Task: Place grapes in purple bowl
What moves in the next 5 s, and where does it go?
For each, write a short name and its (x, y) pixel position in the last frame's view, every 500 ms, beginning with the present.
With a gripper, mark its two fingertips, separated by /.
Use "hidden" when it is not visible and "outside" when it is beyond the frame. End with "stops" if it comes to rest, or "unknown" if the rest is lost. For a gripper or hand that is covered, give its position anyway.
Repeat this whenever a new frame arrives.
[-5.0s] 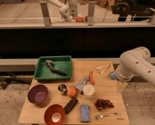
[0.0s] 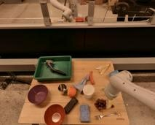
robot's right gripper: (108, 105)/(100, 89) (107, 106)/(99, 90) (106, 107)/(99, 90) (106, 107)/(98, 91) (106, 107)/(98, 91) (105, 107)/(98, 91) (105, 108)/(97, 91) (105, 108)/(97, 92) (105, 108)/(97, 91) (105, 107)/(97, 92) (104, 105)/(99, 94)

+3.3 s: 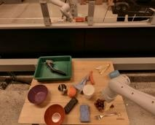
bunch of dark red grapes: (103, 105) (103, 105) (103, 104) (103, 104) (103, 103) (102, 101) (101, 100) (101, 97) (98, 93) (91, 90) (83, 90)
robot's right gripper: (105, 108)/(97, 91) (105, 108)/(97, 92) (105, 107)/(97, 92) (105, 107)/(98, 92) (103, 101)/(101, 97) (102, 99)/(102, 98) (102, 98)/(101, 97) (103, 94)/(103, 93) (100, 89)/(100, 88) (93, 85)/(92, 84) (84, 83)/(83, 83)

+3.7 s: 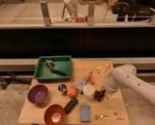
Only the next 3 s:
bunch of dark red grapes: (101, 95) (96, 91) (88, 90) (80, 89) (72, 89) (64, 89) (56, 89)
robot's right gripper: (103, 92)/(102, 91) (98, 87)/(97, 86) (89, 84)/(88, 83) (79, 84)/(78, 83) (66, 84)/(65, 83) (62, 84)/(61, 83) (56, 84)/(55, 83)

